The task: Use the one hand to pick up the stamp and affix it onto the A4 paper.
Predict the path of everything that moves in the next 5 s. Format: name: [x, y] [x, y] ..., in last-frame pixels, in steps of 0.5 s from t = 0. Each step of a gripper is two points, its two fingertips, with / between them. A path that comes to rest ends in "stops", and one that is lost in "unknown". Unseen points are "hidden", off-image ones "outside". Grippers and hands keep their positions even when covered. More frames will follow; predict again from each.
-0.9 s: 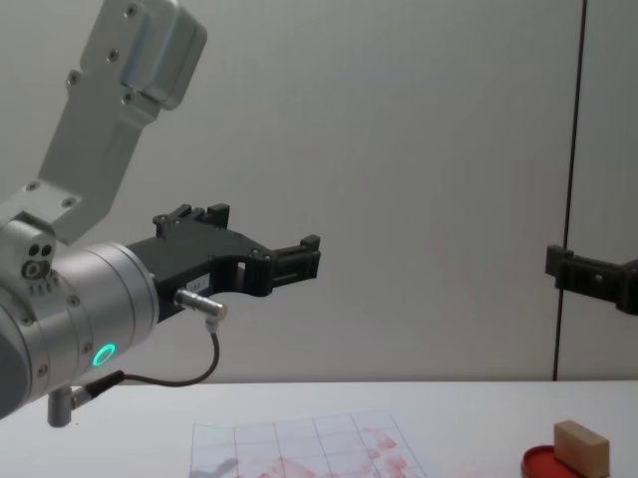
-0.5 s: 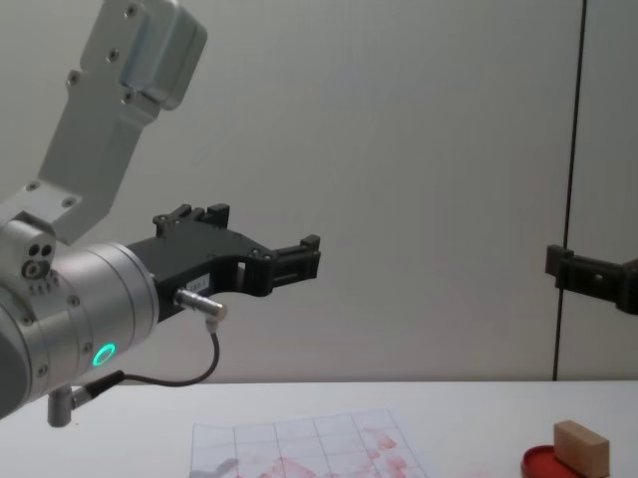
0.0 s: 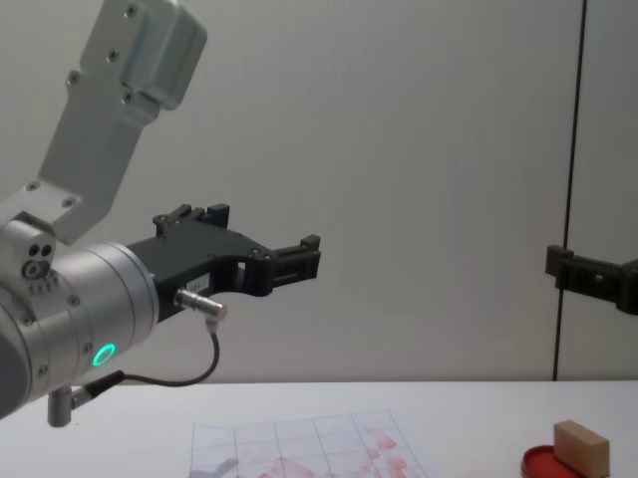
wooden block stamp: [581, 449] [581, 449] [581, 449] [581, 449] [581, 449] [579, 449] [576, 455] [576, 455] [551, 384] [481, 339] [416, 385]
robot's right gripper: [540, 265]/[628, 250] [564, 265]/outside [603, 321]/outside [578, 375]/outside [545, 412]/[610, 399] [547, 441]/[581, 430] [557, 455]/[574, 449] [558, 457]/[576, 452] [540, 388]/[557, 383] [471, 318]/[488, 314] [403, 370]/[419, 364]

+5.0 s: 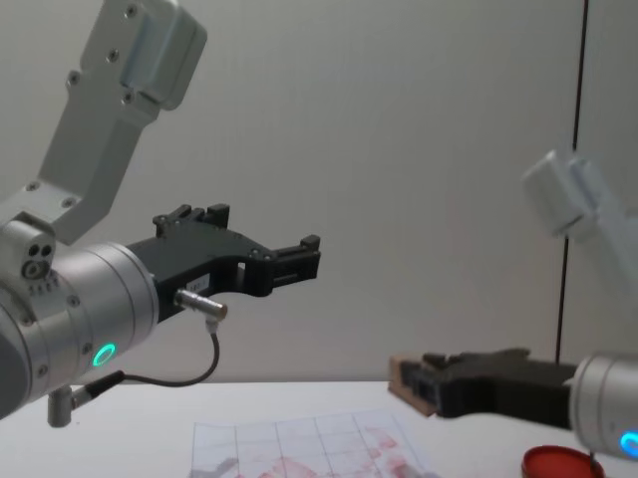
wooden block stamp: [416, 385] [384, 439] [377, 465] [377, 476] [380, 450] [387, 325] [457, 282] [509, 341] [527, 394] [543, 424] [558, 448]
robot's right gripper: [403, 370]/[419, 364] [366, 433]/[383, 426] [357, 470]/[373, 462] outside outside/[381, 475] [373, 329]/[389, 325] [444, 284]/[461, 283] [494, 346]/[511, 344] [511, 402]/[528, 398] [530, 433]/[548, 428] [538, 450]/[562, 444]

